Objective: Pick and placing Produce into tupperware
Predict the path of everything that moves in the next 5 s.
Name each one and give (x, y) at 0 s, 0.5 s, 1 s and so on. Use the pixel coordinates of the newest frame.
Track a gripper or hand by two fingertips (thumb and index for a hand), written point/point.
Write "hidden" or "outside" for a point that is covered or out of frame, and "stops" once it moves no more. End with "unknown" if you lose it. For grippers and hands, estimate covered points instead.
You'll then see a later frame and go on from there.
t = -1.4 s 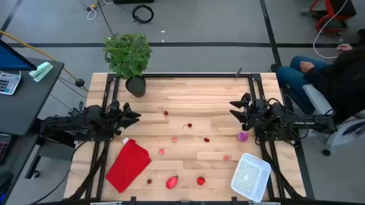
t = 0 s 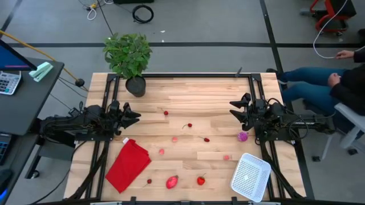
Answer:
human hand on the left: (335, 74)/(330, 76) (338, 79)/(333, 81) (341, 83)/(336, 86) (345, 88)/(340, 91) (351, 93)/(345, 96) (362, 102)/(359, 106) outside outside outside outside outside
human hand on the right: (338, 54)/(335, 57) (338, 60)/(336, 63) (338, 65)/(336, 68) (340, 72)/(338, 75) (344, 80)/(342, 84) (353, 89)/(351, 94) outside outside outside outside outside
robot's left gripper: (141, 116)/(140, 120) (135, 97)/(135, 101) (125, 79)/(127, 84) (138, 75)/(140, 80) (140, 78)/(141, 82) (141, 80)/(143, 84) (143, 83)/(145, 87) (143, 85)/(145, 89) (144, 87)/(146, 90) (144, 89)/(146, 93) (143, 90)/(146, 94)
robot's right gripper: (229, 110)/(229, 103) (234, 107)/(233, 99) (234, 102)/(233, 92) (217, 90)/(214, 81) (223, 115)/(226, 108) (219, 121)/(221, 114) (210, 124)/(213, 117) (226, 130)/(233, 121) (225, 131)/(234, 123) (230, 139)/(240, 132) (238, 143)/(249, 137)

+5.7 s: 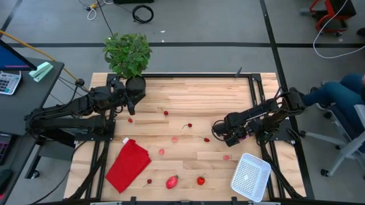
purple spiky fruit: (243, 137) (242, 136) hidden hidden (242, 135) (242, 135) (239, 136) (230, 140) (228, 156) (241, 173) (249, 179)
robot's right gripper: (242, 141)/(252, 135) (240, 142)/(250, 136) (239, 142)/(249, 136) (239, 141)/(248, 135) (238, 138)/(247, 132) (237, 137)/(245, 130) (237, 137)/(245, 132) (228, 141)/(236, 136) (218, 163)/(226, 158) (244, 176)/(255, 171) (241, 180)/(253, 177)

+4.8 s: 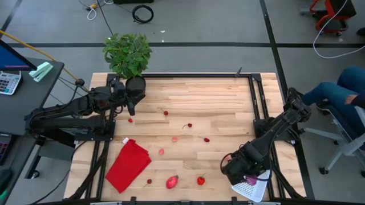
purple spiky fruit: (250, 179) (248, 179) (246, 177) (247, 177) (248, 177) (241, 177) (235, 177) stops
white plastic basket: (251, 178) (248, 177) (249, 175) (253, 174) (254, 174) (250, 171) (243, 169) stops
pink raspberry: (228, 158) (228, 158) (228, 158) (228, 158) (228, 158) (226, 158) (220, 158) (217, 159) stops
human hand on the left: (348, 96)/(345, 102) (348, 96)/(345, 102) (348, 96)/(345, 102) (348, 96)/(345, 102) (347, 96)/(344, 102) (343, 95)/(340, 101) (338, 85)/(336, 90) (336, 75)/(334, 80) stops
robot's right gripper: (245, 181)/(257, 176) (242, 180)/(253, 176) (240, 180)/(251, 176) (242, 184)/(255, 178) (238, 180)/(250, 176) (226, 172)/(236, 168) (217, 172)/(226, 170) (211, 161)/(218, 160) (197, 149)/(201, 143) (202, 147)/(206, 138) (198, 139)/(202, 131)

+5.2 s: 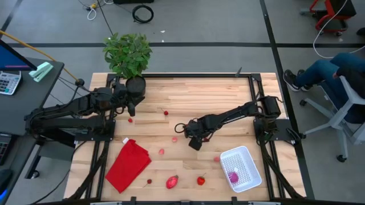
dark red cherry: (206, 140) (206, 139) (208, 139) (222, 146) hidden hidden hidden (236, 171) stops
human hand on the left: (335, 73)/(334, 78) (340, 73)/(338, 77) (347, 71)/(344, 75) outside outside outside outside outside outside outside outside
robot's right gripper: (197, 139)/(202, 131) (199, 137)/(201, 133) (201, 132)/(201, 132) (219, 140)/(219, 140) (234, 164)/(234, 164) (234, 166)/(237, 165) (225, 160)/(232, 157) (201, 140)/(206, 135) (186, 130)/(190, 125) (187, 129)/(192, 123) (190, 126)/(192, 123)

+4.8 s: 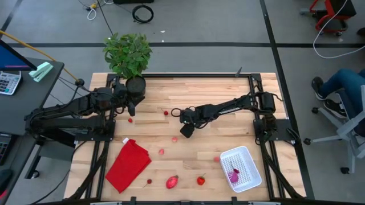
robot's left gripper: (143, 93)/(145, 97) (143, 93)/(145, 97) (143, 93)/(145, 97) (143, 93)/(145, 97) (143, 91)/(146, 95) (144, 92)/(146, 95) (141, 110)/(143, 114) (131, 118)/(135, 122) (127, 120)/(132, 125) (128, 118)/(133, 123) (129, 118)/(134, 123)
robot's right gripper: (188, 127)/(193, 122) (189, 128)/(190, 128) (217, 143)/(219, 142) (242, 176)/(245, 175) (231, 175)/(238, 173) (211, 139)/(216, 138) (203, 124)/(208, 122) stops

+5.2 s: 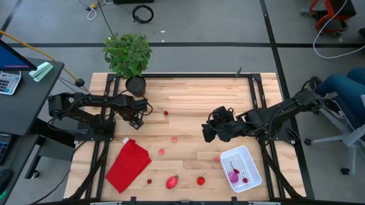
small red strawberry: hidden hidden hidden hidden hidden hidden hidden (200, 133) (227, 153) (230, 160) (229, 161)
robot's left gripper: (129, 118)/(134, 122) (129, 117)/(134, 121) (129, 117)/(134, 122) (128, 119)/(132, 124) (129, 118)/(134, 123) (132, 122)/(134, 124) (168, 120)/(170, 123) (201, 136)/(202, 140) (237, 155)/(238, 159) (232, 158)/(233, 162) (227, 156)/(227, 162)
robot's right gripper: (202, 125)/(207, 122) (202, 125)/(207, 122) (202, 125)/(207, 122) (202, 125)/(207, 122) (202, 125)/(207, 122) (202, 125)/(207, 122) (225, 117)/(231, 115) (238, 114)/(244, 111) (248, 106)/(253, 104) (242, 116)/(247, 114) (239, 117)/(244, 115)

